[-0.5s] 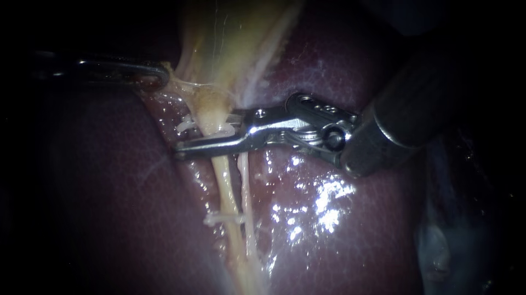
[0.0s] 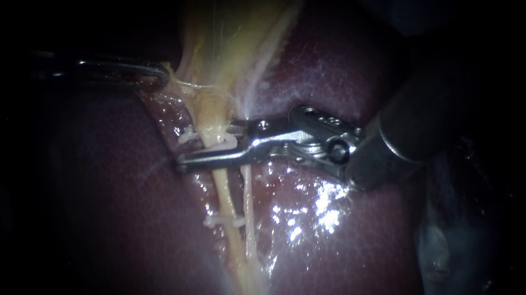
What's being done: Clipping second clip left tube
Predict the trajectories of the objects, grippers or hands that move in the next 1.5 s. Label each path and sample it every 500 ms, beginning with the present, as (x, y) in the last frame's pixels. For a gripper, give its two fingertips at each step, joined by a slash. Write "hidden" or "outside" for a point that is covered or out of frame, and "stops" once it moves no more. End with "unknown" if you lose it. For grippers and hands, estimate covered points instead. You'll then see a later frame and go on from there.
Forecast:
white surgical clip: (208, 144) (203, 203) (203, 213) (200, 220)
right gripper: (178, 164)/(182, 133) (178, 225)/(176, 193) (180, 237)/(175, 202) (171, 230)/(170, 216)

